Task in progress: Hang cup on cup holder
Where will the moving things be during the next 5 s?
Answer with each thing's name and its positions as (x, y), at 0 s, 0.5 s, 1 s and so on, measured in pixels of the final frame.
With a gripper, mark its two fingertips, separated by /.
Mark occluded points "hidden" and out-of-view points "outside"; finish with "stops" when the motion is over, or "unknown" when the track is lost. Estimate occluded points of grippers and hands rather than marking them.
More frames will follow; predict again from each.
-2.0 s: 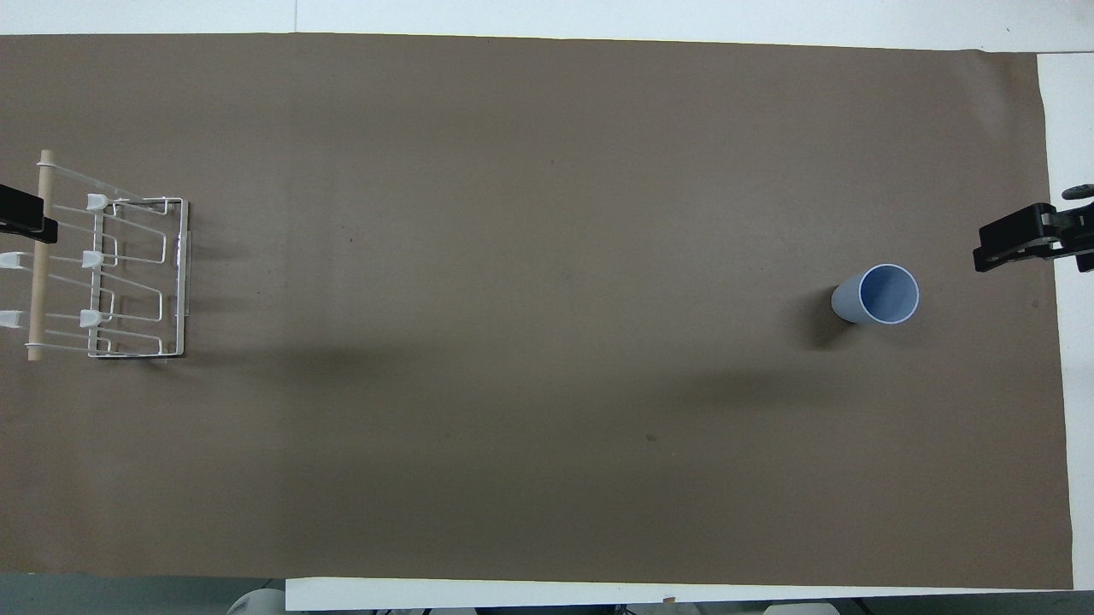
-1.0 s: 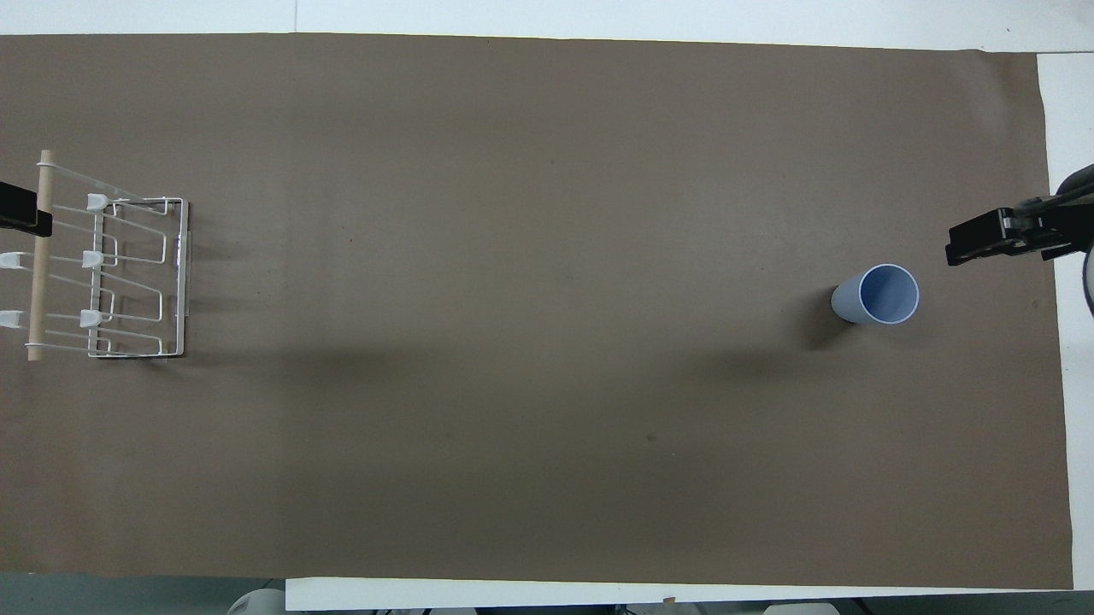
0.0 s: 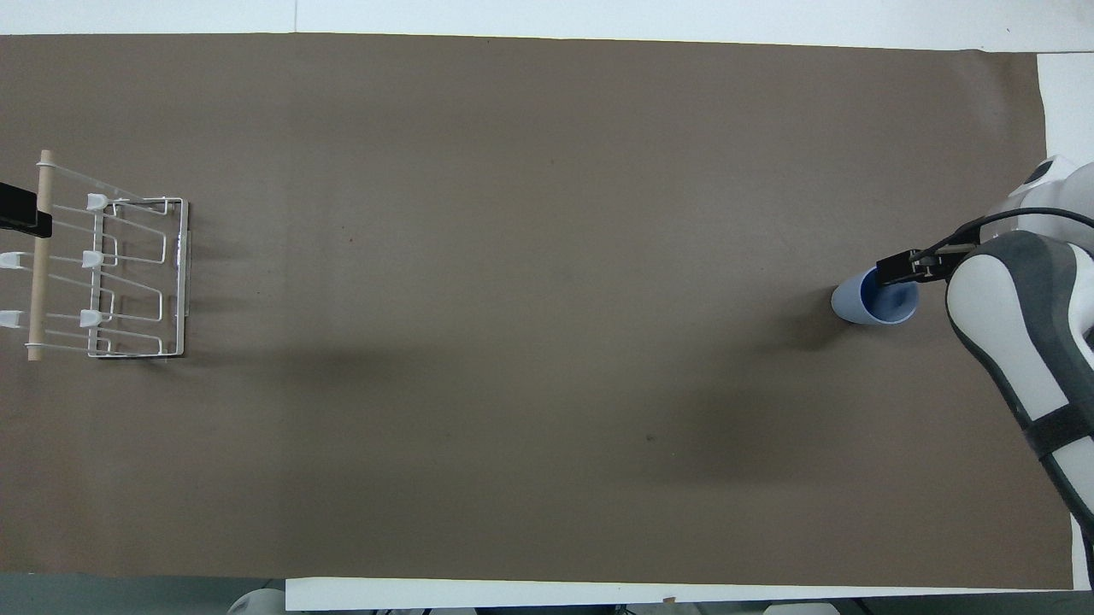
blue plastic cup: (875, 296) (875, 296) (875, 296) (851, 291) (723, 267) (593, 260) (500, 257) (442, 258) (418, 266) stops
robot's left gripper: (38, 225)/outside (37, 225)/outside (40, 228)/outside (46, 212)/outside (46, 213)/outside (60, 215)/outside (164, 195)/(104, 262) (248, 131)/(235, 231) (350, 151)/(349, 254) (380, 182)/(377, 279) (408, 224)/(399, 317)
robot's right gripper: (944, 273)/(879, 276) (926, 283)/(866, 289) (911, 288)/(877, 292) (875, 288)/(872, 289) (757, 260)/(755, 260) (625, 271)/(623, 270) (533, 280)/(531, 278) (472, 286)/(471, 283) (452, 297)/(450, 294) stops

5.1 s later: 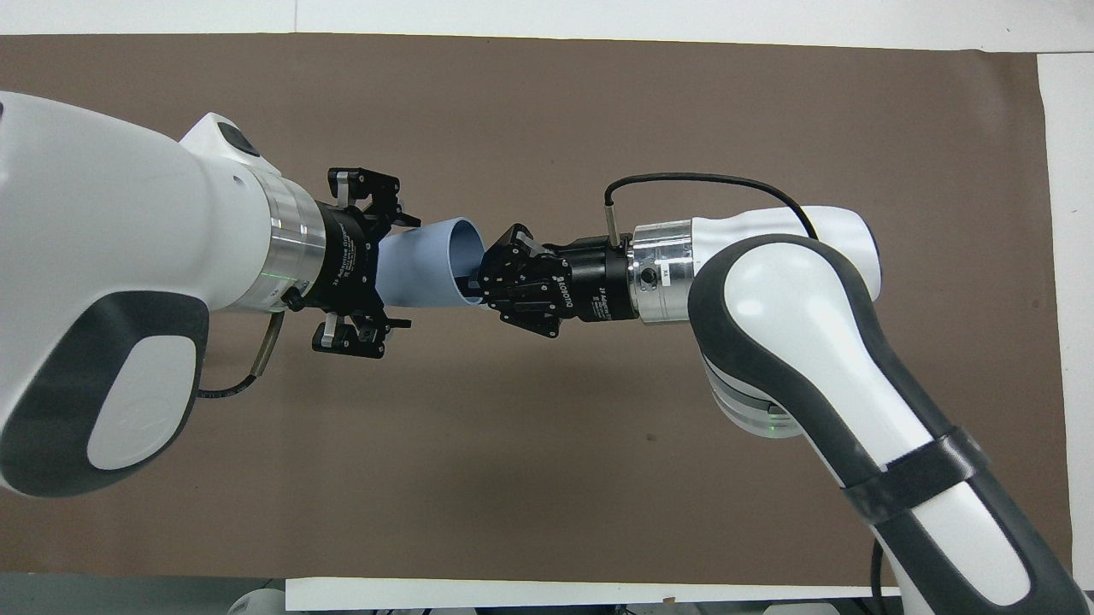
blue plastic cup: (422, 265) (422, 263) (422, 263) (380, 271) (283, 267) (105, 249) (10, 231) hidden hidden hidden (30, 159)
robot's left gripper: (408, 225)/(401, 316) (411, 228)/(407, 300) (411, 227)/(406, 300) (365, 240)/(360, 312) (270, 237)/(266, 307) (70, 216)/(59, 287) outside outside (34, 134)/(11, 190) (24, 125)/(1, 182) (46, 140)/(21, 194)
robot's right gripper: (455, 293)/(453, 290) (454, 290)/(453, 288) (454, 290)/(453, 287) (464, 295)/(449, 267) (511, 299)/(475, 243) (658, 279)/(608, 244) (823, 276)/(756, 256) (1045, 263)/(946, 246) outside/(1062, 254) stops

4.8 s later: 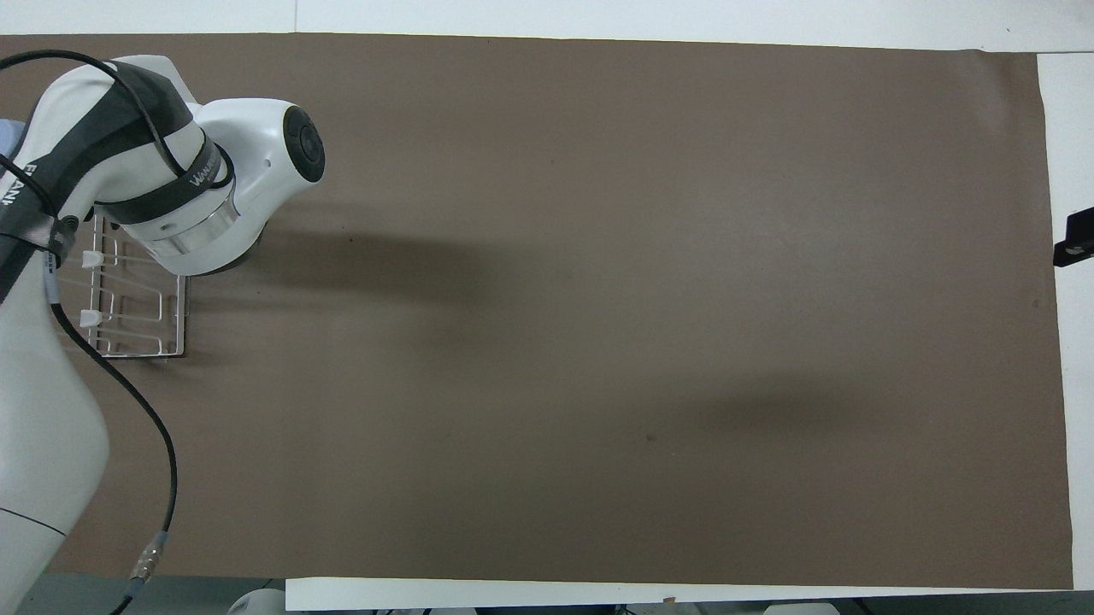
blue plastic cup: (24, 154) (41, 169) (45, 174) (74, 191) (123, 217) stops
robot's left gripper: (37, 132)/(12, 187) (49, 144)/(24, 197) (58, 147)/(31, 198) (68, 142)/(34, 205) (50, 115)/(2, 176) (33, 115)/outside (56, 174)/outside (109, 237)/outside outside outside (37, 196)/outside

